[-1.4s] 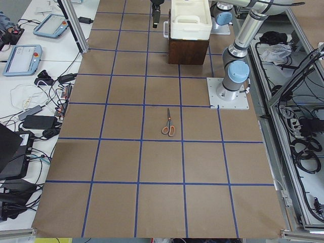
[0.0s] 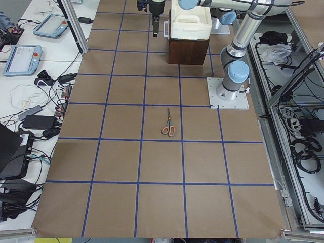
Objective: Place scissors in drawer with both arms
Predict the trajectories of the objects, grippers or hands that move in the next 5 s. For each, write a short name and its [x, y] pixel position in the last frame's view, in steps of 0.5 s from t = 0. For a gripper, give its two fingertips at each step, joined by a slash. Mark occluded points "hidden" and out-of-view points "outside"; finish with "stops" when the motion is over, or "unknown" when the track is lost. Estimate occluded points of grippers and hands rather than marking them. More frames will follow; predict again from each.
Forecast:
robot's left gripper: [155, 38]/[155, 28] [158, 62]/[160, 51] [160, 86]/[168, 75] [158, 101]/[171, 93] [160, 113]/[174, 109] [159, 119]/[173, 117] [161, 122]/[175, 121] [164, 123]/[178, 122] stops
robot's right gripper: [146, 14]/[156, 9] [148, 24]/[159, 19] [149, 30]/[160, 25] [152, 33]/[163, 28] [154, 34]/[164, 29] [154, 35]/[165, 29] [155, 35]/[166, 30] [156, 36]/[167, 30] [156, 37]/[167, 31] [156, 38]/[166, 32] [153, 39]/[163, 33]

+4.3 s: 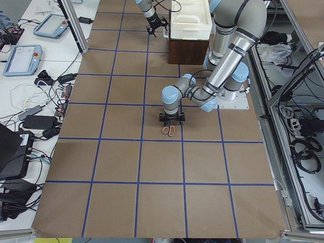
orange-handled scissors: [169, 125] [169, 125] [169, 125] [171, 125] [170, 125] [170, 125] [169, 124] [165, 121] [160, 117] [156, 105] [152, 79]
wooden drawer with white handle: [181, 32] [179, 32] [177, 32] [173, 33] [172, 33] [170, 33] [168, 32] [166, 32] [163, 32] [161, 32] [160, 33]
robot's left gripper: [166, 123]/[180, 123] [166, 124]/[179, 123] [167, 123]/[177, 123] [167, 124]/[175, 124] [167, 124]/[174, 124] [167, 123]/[175, 123] [168, 124]/[174, 124] [167, 124]/[172, 124] [161, 123]/[167, 123] [150, 102]/[156, 101] [139, 73]/[146, 72]
robot's right gripper: [156, 38]/[167, 32] [155, 38]/[165, 33] [151, 39]/[161, 33] [147, 39]/[158, 34] [145, 39]/[156, 34] [144, 37]/[154, 32] [142, 37]/[153, 32] [140, 38]/[150, 33] [137, 38]/[148, 33] [136, 37]/[146, 32] [135, 37]/[145, 32]

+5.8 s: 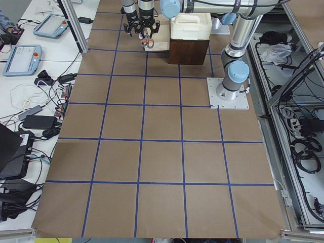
orange-handled scissors: [147, 37] [149, 36] [151, 34] [153, 32] [153, 31] [154, 29] [156, 29] [158, 30] [160, 31] stops
robot's left gripper: [144, 39]/[151, 39] [147, 36]/[153, 36] [149, 36]/[155, 36] [151, 34]/[157, 33] [152, 31]/[157, 30] [152, 30]/[157, 29] [153, 31]/[158, 30] [158, 33]/[162, 31] [159, 32]/[164, 31] stops
robot's right gripper: [132, 37]/[142, 32] [131, 38]/[141, 33] [131, 38]/[141, 33] [131, 32]/[142, 27] [131, 15]/[141, 10] outside outside outside outside stops

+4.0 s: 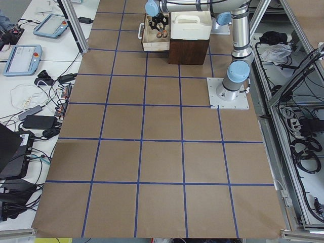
robot's left gripper: [159, 32]/[164, 31] [160, 33]/[164, 31] [159, 32]/[165, 29] [157, 29]/[165, 26] [151, 23]/[159, 20] [147, 23]/[154, 18] [152, 28]/[155, 21] [156, 32]/[155, 23] stops

